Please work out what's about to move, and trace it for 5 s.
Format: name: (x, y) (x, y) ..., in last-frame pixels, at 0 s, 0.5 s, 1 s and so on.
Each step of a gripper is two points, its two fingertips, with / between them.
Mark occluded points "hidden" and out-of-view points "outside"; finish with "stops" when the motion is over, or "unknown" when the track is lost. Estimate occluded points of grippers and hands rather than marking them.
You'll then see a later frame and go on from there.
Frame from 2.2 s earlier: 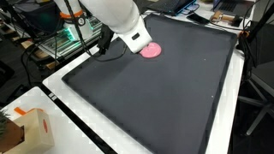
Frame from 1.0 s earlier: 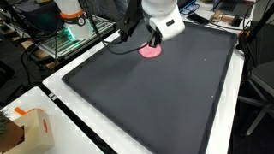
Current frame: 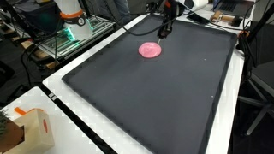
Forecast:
thin wooden stick: (160, 40) (162, 38) (167, 36) (167, 36) (166, 36) (163, 36) (160, 37) (159, 37) (160, 35) (160, 33) (160, 25)
gripper: (160, 38)/(160, 37) (164, 35)/(164, 34) (170, 32)/(169, 31) (170, 29)/(170, 29) (168, 30)/(168, 30) (165, 30)/(165, 30) (162, 31)/(162, 32) (161, 31)/(161, 32) (162, 30)/(162, 30) (162, 27)/(162, 27) (162, 20)/(161, 20)

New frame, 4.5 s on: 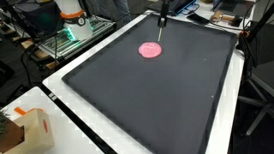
thin wooden stick: (160, 33) (160, 26) (162, 16) (163, 11) (163, 9) (161, 13) (157, 22) (156, 32) (156, 39) (156, 40) (156, 41)
gripper: (162, 27)/(162, 28) (161, 20)/(161, 20) (164, 10)/(164, 10) (165, 0)/outside outside (161, 7)/(161, 6) (158, 18)/(158, 16) (156, 27)/(156, 26) (157, 36)/(156, 35) (157, 39)/(156, 38) (157, 39)/(156, 38)

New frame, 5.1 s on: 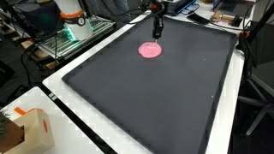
thin wooden stick: (156, 41) (157, 38) (158, 31) (160, 23) (160, 22) (159, 24) (156, 30) hidden hidden hidden hidden
gripper: (157, 39)/(156, 38) (157, 35)/(157, 34) (161, 22)/(160, 21) (160, 15)/(160, 14) (160, 15)/(160, 14) (159, 20)/(158, 18) (154, 29)/(154, 27) (153, 35)/(153, 32) (153, 39)/(153, 36) (153, 40)/(153, 38) (154, 41)/(154, 39)

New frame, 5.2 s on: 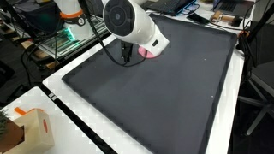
thin wooden stick: hidden hidden hidden hidden (170, 34) (172, 32) (173, 31) (173, 32) (173, 32) (170, 30) (160, 29)
gripper: (156, 41)/(156, 39) (161, 42)/(161, 39) (165, 42)/(165, 40) (168, 38)/(167, 36) (171, 31)/(171, 29) (174, 27)/(173, 26) (174, 27)/(174, 25) (174, 27)/(173, 26) (175, 26)/(175, 25) (173, 24)/(173, 23) (163, 23)/(163, 23)

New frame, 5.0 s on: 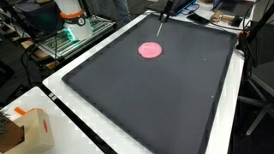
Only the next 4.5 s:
thin wooden stick: (160, 29) (156, 29) (154, 31) (154, 33) (156, 34) (160, 33) (164, 29) (168, 23) (169, 16) (167, 13)
gripper: (163, 23)/(163, 23) (159, 24)/(159, 24) (157, 26)/(157, 26) (157, 28)/(157, 28) (159, 29)/(159, 29) (163, 29)/(163, 28) (167, 24)/(167, 23) (171, 17)/(171, 16) (171, 10)/(171, 9) (168, 6)/(168, 5)

